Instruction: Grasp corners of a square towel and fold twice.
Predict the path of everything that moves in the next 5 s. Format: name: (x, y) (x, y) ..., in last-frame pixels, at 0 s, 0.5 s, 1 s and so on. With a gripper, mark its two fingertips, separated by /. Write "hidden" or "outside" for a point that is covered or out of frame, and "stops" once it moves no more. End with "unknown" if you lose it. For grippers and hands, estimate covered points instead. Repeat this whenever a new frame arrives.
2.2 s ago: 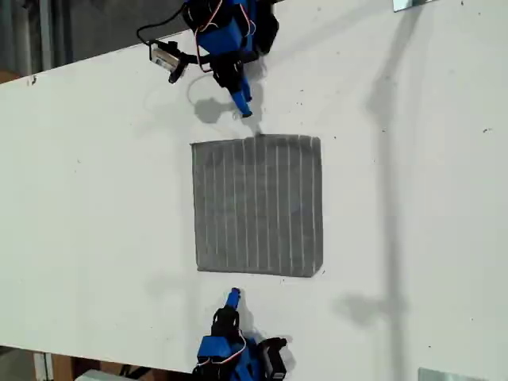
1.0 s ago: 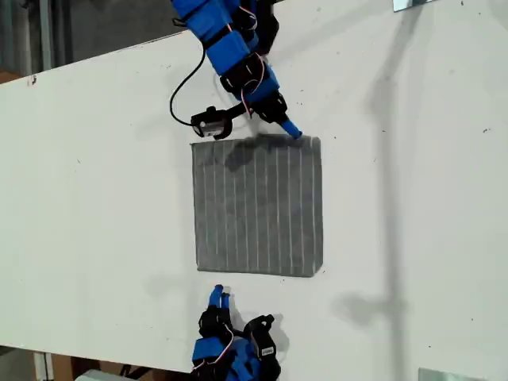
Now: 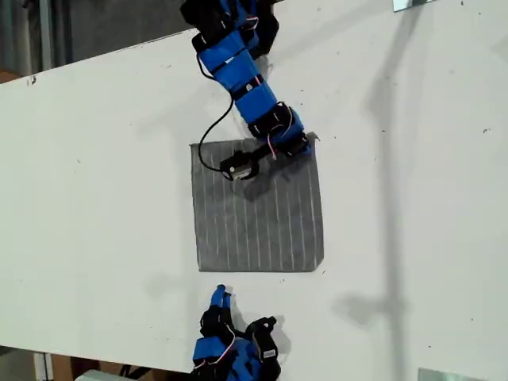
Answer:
gray striped towel: (257, 205) (257, 205) (257, 205) (258, 205) (261, 205) (262, 209) (245, 211) (224, 213) (212, 213) (202, 212) (209, 213)
robot's left gripper: (228, 291)/(225, 287) (236, 281)/(235, 275) (289, 280)/(291, 272) (307, 267)/(309, 258) (319, 262)/(320, 262) (310, 256)/(311, 256) (262, 260)/(262, 260) (217, 268)/(217, 268) (191, 264)/(191, 264) (182, 261)/(182, 260) (199, 273)/(199, 272)
robot's right gripper: (305, 151)/(304, 150) (305, 152)/(305, 151) (305, 152)/(305, 151) (306, 151)/(306, 151) (307, 150)/(307, 150) (304, 146)/(303, 145) (255, 160)/(255, 160) (203, 162)/(202, 162) (176, 166)/(176, 166) (173, 163)/(173, 163) (201, 161)/(201, 160)

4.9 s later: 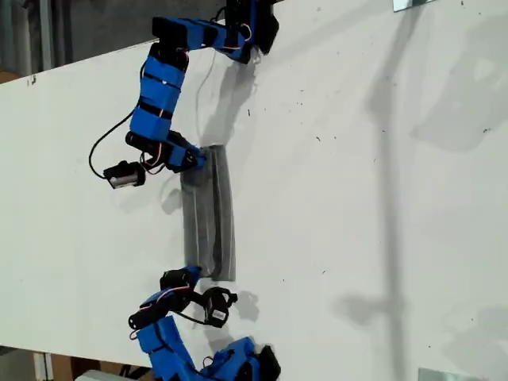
gray striped towel: (209, 213) (211, 215) (214, 217) (214, 217) (210, 206) (197, 170) (201, 160) (201, 175) (200, 182) (199, 188) (199, 189)
robot's left gripper: (196, 270)/(196, 270) (206, 278)/(206, 278) (203, 283)/(206, 268) (208, 287)/(207, 273) (219, 289)/(216, 277) stops
robot's right gripper: (198, 161)/(198, 161) (206, 158)/(205, 158) (209, 158)/(202, 143) (208, 145)/(200, 123) (203, 141)/(201, 135) (210, 105)/(210, 104) (198, 115)/(198, 115) (199, 167)/(199, 166) (188, 188)/(187, 187) (178, 199)/(169, 181) (194, 163)/(187, 142)

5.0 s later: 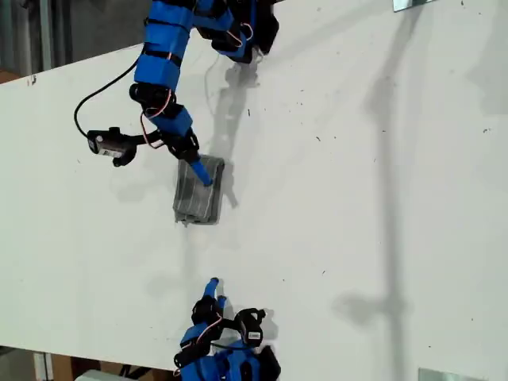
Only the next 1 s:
robot's left gripper: (219, 291)/(215, 280) (236, 293)/(232, 284) (248, 293)/(248, 292)
robot's right gripper: (194, 163)/(187, 142) (254, 125)/(253, 117) (261, 101)/(261, 94)

